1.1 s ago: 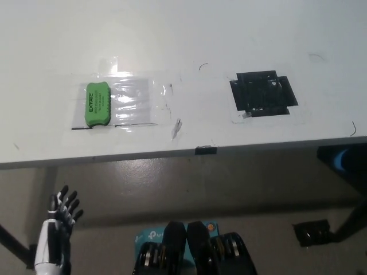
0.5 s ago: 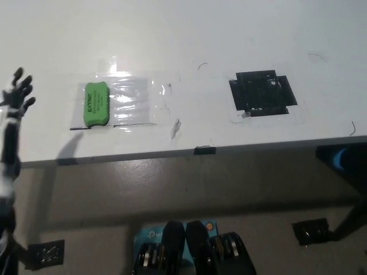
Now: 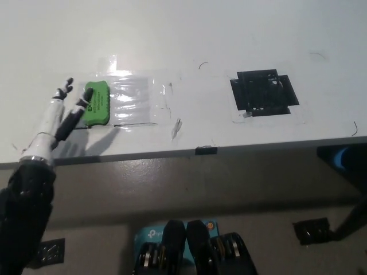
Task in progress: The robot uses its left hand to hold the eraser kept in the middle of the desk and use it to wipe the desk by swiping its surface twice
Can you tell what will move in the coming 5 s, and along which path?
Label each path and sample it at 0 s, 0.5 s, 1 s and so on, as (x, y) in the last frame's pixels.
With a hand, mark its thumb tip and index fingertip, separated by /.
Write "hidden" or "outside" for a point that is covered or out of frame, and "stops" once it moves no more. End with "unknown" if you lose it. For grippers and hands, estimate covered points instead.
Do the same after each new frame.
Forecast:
green eraser: (97, 104) (97, 104) (97, 104) (97, 104) (97, 104) (93, 100) (76, 97) (76, 97) (106, 98) (135, 98) (179, 103)
left robot hand: (91, 89)/(71, 79) (128, 108)/(101, 82) (133, 114)/(113, 69) (130, 120)/(114, 70) (146, 128)/(120, 88) (148, 130)/(120, 94) (135, 117)/(104, 88) (133, 103)/(99, 82) (161, 109)/(130, 85) (192, 124)/(162, 92) (237, 139)/(209, 101)

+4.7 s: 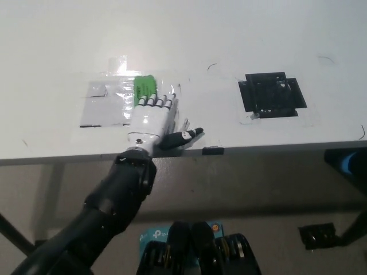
green eraser: (145, 97) (209, 107) (228, 112) (219, 110) (179, 104) (138, 102) (106, 104) (91, 105) (85, 115) (78, 121) (82, 121)
left robot hand: (202, 129)/(174, 95) (267, 147)/(239, 107) (286, 156)/(260, 114) (273, 153)/(250, 114) (232, 136)/(207, 102) (193, 124)/(164, 94) (162, 122)/(132, 94) (148, 125)/(117, 96) (137, 130)/(104, 94) (138, 54)/(80, 19) (141, 144)/(93, 99)

